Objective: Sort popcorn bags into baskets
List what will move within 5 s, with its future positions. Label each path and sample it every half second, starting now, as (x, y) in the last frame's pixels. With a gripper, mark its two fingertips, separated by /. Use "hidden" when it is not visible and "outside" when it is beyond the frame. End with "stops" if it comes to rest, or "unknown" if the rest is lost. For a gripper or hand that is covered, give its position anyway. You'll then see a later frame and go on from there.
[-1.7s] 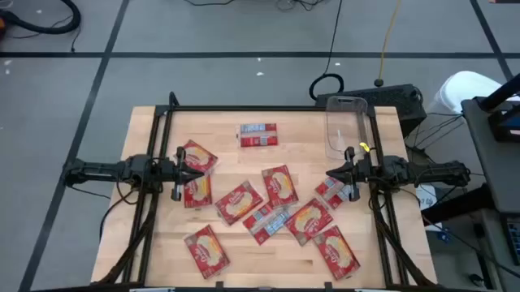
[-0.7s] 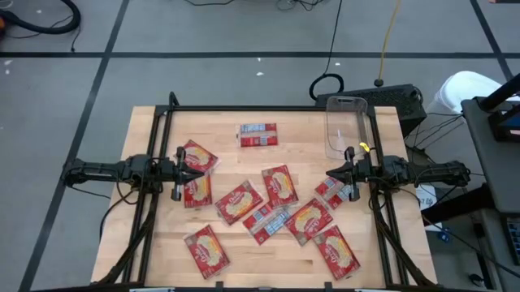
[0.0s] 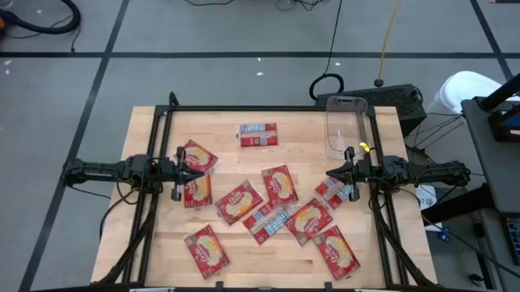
robot's left gripper: (204, 174)/(204, 175) (204, 174)/(204, 175) (204, 174)/(204, 175) (204, 173)/(204, 175) (204, 172)/(203, 174) (200, 166)/(199, 168) (197, 152)/(197, 154) (221, 153)/(222, 154) (234, 150)/(235, 152) (238, 145)/(240, 151) (241, 141)/(245, 152)
robot's right gripper: (326, 175)/(326, 175) (326, 175)/(326, 175) (326, 175)/(326, 175) (326, 175)/(326, 175) (326, 175)/(326, 175) (326, 175)/(326, 175) (326, 172)/(326, 172) (326, 166)/(326, 166) (323, 156)/(323, 156) (302, 167)/(302, 167) (294, 176)/(294, 176)

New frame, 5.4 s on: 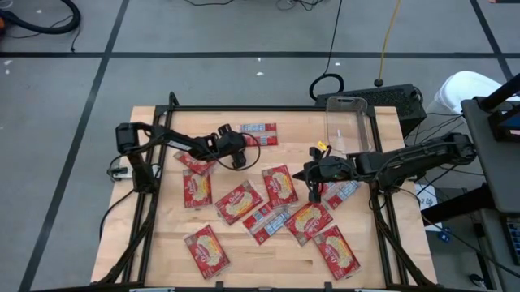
red popcorn bag: (258, 135) (260, 135) (261, 138) (258, 141) (260, 146) (261, 146) stops
robot's left gripper: (240, 138)/(244, 149) (243, 145)/(243, 145) (248, 144)/(248, 144) (250, 149)/(250, 149) (252, 149)/(252, 149) (244, 152)/(246, 156) (242, 152)/(246, 160) (245, 156)/(246, 159) (246, 156)/(247, 159) (246, 151)/(247, 155) (245, 145)/(249, 156)
robot's right gripper: (293, 177)/(293, 177) (290, 176)/(290, 176) (281, 167)/(281, 165) (264, 162)/(269, 150) (261, 154)/(266, 143) (268, 158)/(271, 147) (277, 162)/(277, 150) (280, 152)/(282, 141) (279, 153)/(280, 148) stops

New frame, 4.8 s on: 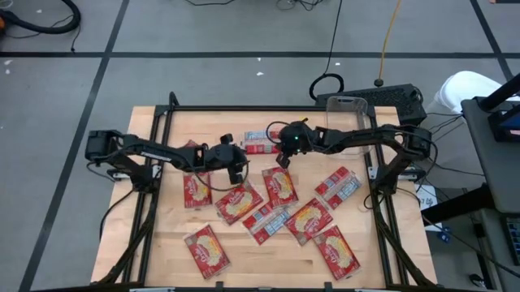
robot's left gripper: (248, 151)/(250, 160) (244, 142)/(246, 149) (248, 149)/(249, 151) (247, 150)/(248, 152) (248, 150)/(249, 152) (255, 147)/(256, 157) (259, 140)/(260, 151) (255, 136)/(256, 141) (251, 137)/(251, 138) (252, 138)/(252, 138) (253, 142)/(253, 142)
robot's right gripper: (275, 148)/(275, 148) (284, 147)/(285, 141) (286, 153)/(283, 146) (283, 151)/(281, 145) (282, 144)/(282, 144) (281, 142)/(281, 142) (280, 146)/(280, 145) (292, 153)/(291, 150) (288, 153)/(286, 147) (288, 152)/(285, 146) (286, 155)/(281, 147)

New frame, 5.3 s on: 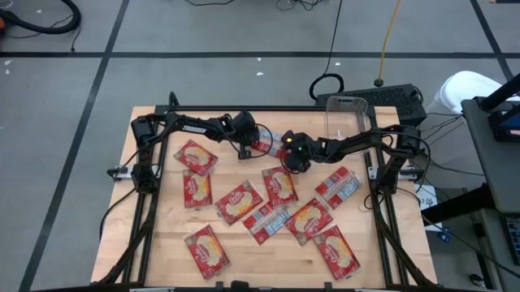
red popcorn bag: (268, 143) (266, 140) (265, 138) (266, 144) (268, 144) (271, 137) (277, 147) (285, 152) (290, 153) (294, 157) (303, 152)
robot's left gripper: (253, 142)/(253, 143) (249, 139)/(249, 140) (260, 142)/(259, 151) (262, 140)/(261, 150) (263, 144)/(263, 145) (262, 137)/(263, 138) (272, 147)/(272, 148) (278, 155)/(279, 156) (285, 152)/(285, 154) (287, 162)/(287, 164) (283, 155)/(285, 167)
robot's right gripper: (282, 156)/(279, 150) (278, 154)/(277, 153) (276, 145)/(276, 145) (275, 148)/(275, 148) (274, 144)/(274, 143) (288, 135)/(291, 130) (287, 157)/(292, 149) (302, 160)/(306, 150) (302, 159)/(306, 145) (298, 162)/(298, 158) (307, 149)/(307, 148)

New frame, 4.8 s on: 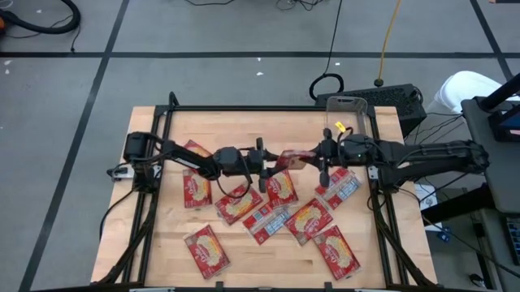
red popcorn bag: (296, 160) (314, 141) (331, 124) (335, 128) (339, 132) stops
robot's left gripper: (287, 159)/(288, 167) (275, 162)/(277, 172) (276, 169)/(277, 177) (276, 170)/(277, 178) (276, 170)/(277, 178) (276, 170)/(277, 178) (276, 170)/(277, 178) (276, 170)/(277, 178) (275, 171)/(277, 179) (271, 172)/(273, 180) (269, 177)/(272, 184)
robot's right gripper: (301, 157)/(301, 155) (318, 138)/(318, 137) (333, 121)/(333, 120) (346, 115)/(346, 114) (342, 127)/(342, 126) (342, 128)/(343, 128) (345, 123)/(351, 118) (338, 119)/(345, 113) (314, 136)/(319, 129) (298, 179)/(301, 170) (296, 193)/(299, 185)

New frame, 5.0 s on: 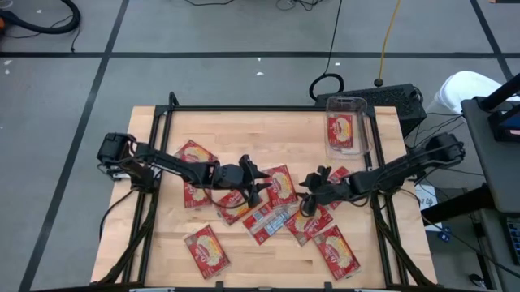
red popcorn bag: (279, 186) (279, 186) (279, 186) (279, 185) (279, 185) (279, 185) (278, 184) (277, 183) (276, 175) (283, 152) (297, 141)
robot's left gripper: (269, 177)/(272, 184) (269, 175)/(272, 182) (270, 175)/(272, 181) (269, 177)/(270, 180) (269, 178)/(270, 180) (269, 179)/(270, 181) (270, 179)/(271, 181) (273, 178)/(273, 180) (269, 168)/(270, 170) (269, 172)/(270, 174) (274, 153)/(277, 163)
robot's right gripper: (296, 193)/(299, 185) (295, 193)/(299, 186) (293, 190)/(297, 186) (294, 196)/(296, 188) (292, 200)/(295, 195) (292, 195)/(299, 191) (283, 193)/(290, 190) (284, 188)/(284, 187) (283, 183)/(283, 183) (292, 159)/(292, 159) (304, 148)/(304, 148)

